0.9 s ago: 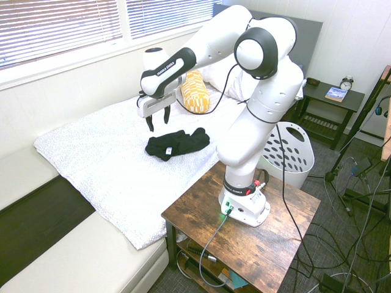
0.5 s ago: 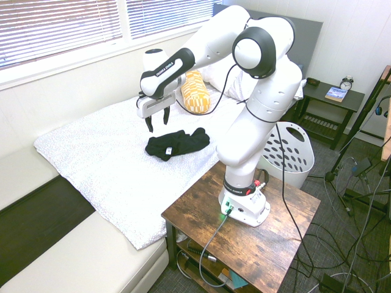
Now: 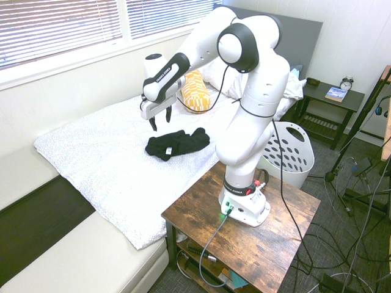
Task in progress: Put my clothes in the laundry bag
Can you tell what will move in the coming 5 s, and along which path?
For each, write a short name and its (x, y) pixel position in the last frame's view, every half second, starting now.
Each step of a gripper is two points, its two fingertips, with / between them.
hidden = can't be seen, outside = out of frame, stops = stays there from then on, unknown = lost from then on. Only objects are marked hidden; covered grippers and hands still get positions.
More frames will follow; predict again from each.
robot gripper: (156, 131)/(168, 122) (157, 136)/(168, 128) (159, 140)/(169, 132) (165, 141)/(173, 132) (166, 142)/(174, 134) (171, 147)/(179, 139) (169, 148)/(177, 138) (171, 148)/(179, 139) (166, 146)/(172, 139) (166, 144)/(169, 140) (165, 136)/(167, 134)

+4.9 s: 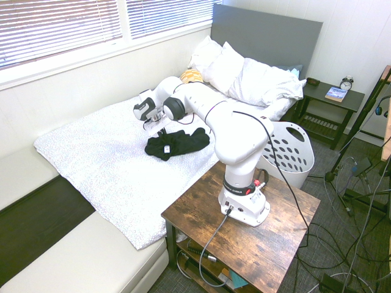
black garment: (176, 143) (177, 137) (178, 126) (194, 108) (218, 91) hidden (288, 122) (283, 134) hidden hidden hidden
robot gripper: (165, 142)/(167, 139) (164, 122)/(166, 120) (165, 98)/(168, 97) (189, 69)/(193, 67) (220, 42)/(225, 40) (263, 44)/(268, 43) (287, 78)/(293, 77) (289, 109)/(295, 107) (275, 127)/(286, 123) (264, 129)/(278, 124) (230, 119)/(243, 113)

